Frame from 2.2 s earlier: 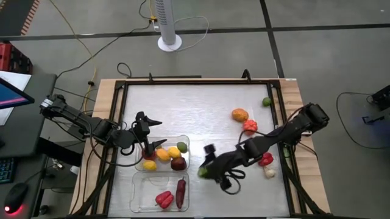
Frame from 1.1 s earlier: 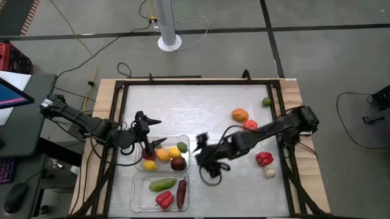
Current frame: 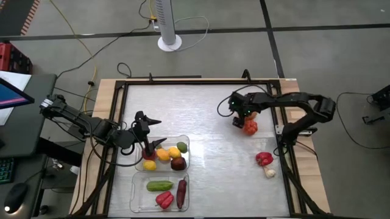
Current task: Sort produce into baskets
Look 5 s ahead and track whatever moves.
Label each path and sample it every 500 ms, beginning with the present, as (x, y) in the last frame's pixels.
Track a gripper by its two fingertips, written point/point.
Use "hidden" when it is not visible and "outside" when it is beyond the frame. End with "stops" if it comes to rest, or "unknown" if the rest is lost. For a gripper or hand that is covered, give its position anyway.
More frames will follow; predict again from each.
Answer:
green cucumber: (160, 186) (160, 186) (160, 186) (160, 186) (160, 186) (160, 186) (160, 186) (160, 186) (160, 186) (154, 182) (152, 181)
ribbed orange-red tomato: (250, 127) (250, 130) (251, 130) (251, 130) (252, 130) (244, 132) (222, 141) (197, 172) (183, 186) (174, 185) (172, 184)
robot's left gripper: (162, 122)/(167, 138) (162, 122)/(167, 138) (161, 122)/(167, 138) (162, 122)/(167, 138) (162, 123)/(167, 138) (162, 123)/(167, 139) (162, 123)/(167, 139) (162, 125)/(165, 141) (163, 128)/(166, 145) stops
robot's right gripper: (236, 120)/(241, 109) (237, 117)/(241, 109) (247, 128)/(251, 119) (248, 135)/(252, 125) (247, 137)/(252, 124) (248, 136)/(251, 124) (236, 136)/(238, 125) (196, 180)/(190, 165) (183, 199)/(173, 186) (191, 186)/(182, 169) (236, 135)/(235, 120)

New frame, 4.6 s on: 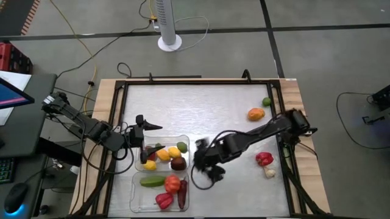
orange-brown potato: (256, 114) (256, 114) (256, 114) (252, 119) (241, 131) (211, 160) (186, 182) (179, 190) (177, 202) stops
robot's right gripper: (202, 172)/(196, 156) (242, 131)/(242, 116) (254, 119)/(256, 105) (257, 121)/(259, 109) (249, 125)/(251, 115) (208, 178)/(202, 164) (187, 186)/(180, 172) (185, 196)/(174, 180) (224, 167)/(223, 151) (264, 163)/(267, 148) (269, 165)/(270, 150)

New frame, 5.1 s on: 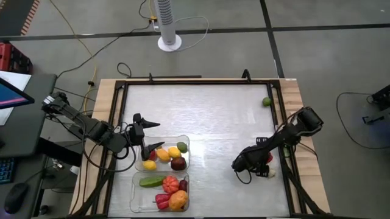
red bell pepper: (264, 159) (252, 157) (209, 172) (182, 181) (180, 181) (179, 181) (179, 181) (179, 181) (179, 181) (179, 181) hidden
white garlic bulb: (269, 173) (269, 173) (269, 173) (269, 173) (269, 173) (269, 173) (269, 173) (247, 174) (209, 176) (179, 181) (163, 187)
robot's right gripper: (267, 164)/(267, 149) (256, 162)/(255, 149) (195, 192)/(187, 176) (185, 194)/(175, 176) (224, 158)/(223, 141) (268, 179)/(271, 163) (273, 177)/(276, 165) (261, 177)/(262, 169) (212, 180)/(210, 170) (181, 187)/(176, 177) (168, 192)/(161, 183)

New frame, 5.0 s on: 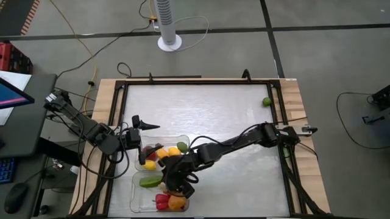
white garlic bulb: (163, 187) (153, 190) (145, 193) stops
small green lime: (266, 102) (266, 102) (266, 102) hidden (266, 102) hidden hidden hidden hidden (182, 152) (182, 152)
robot's right gripper: (168, 192)/(161, 183) (177, 178)/(170, 165) (199, 138)/(199, 125) (239, 107)/(246, 98) (258, 107)/(266, 99) (263, 107)/(270, 100) (265, 106)/(269, 101) (221, 131)/(223, 124) (183, 159)/(181, 149) (182, 160)/(180, 147) (197, 147)/(197, 134)

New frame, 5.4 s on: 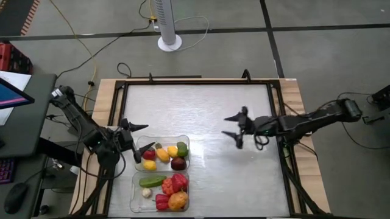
robot's left gripper: (149, 125)/(156, 141) (143, 126)/(149, 141) (140, 118)/(146, 133) (150, 123)/(153, 139) (156, 130)/(156, 145) (154, 136)/(150, 152) (147, 144)/(138, 160) (149, 140)/(142, 156) (149, 133)/(147, 148) (149, 130)/(148, 145) (149, 124)/(150, 138)
robot's right gripper: (220, 132)/(223, 119) (237, 122)/(241, 112) (247, 120)/(250, 109) (244, 121)/(246, 111) stops

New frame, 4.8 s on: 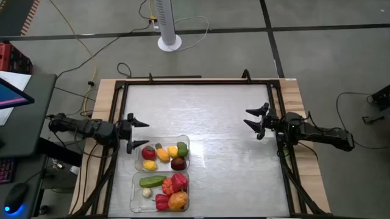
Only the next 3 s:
robot's left gripper: (149, 127)/(149, 141) (148, 122)/(150, 136) (150, 120)/(152, 133) stops

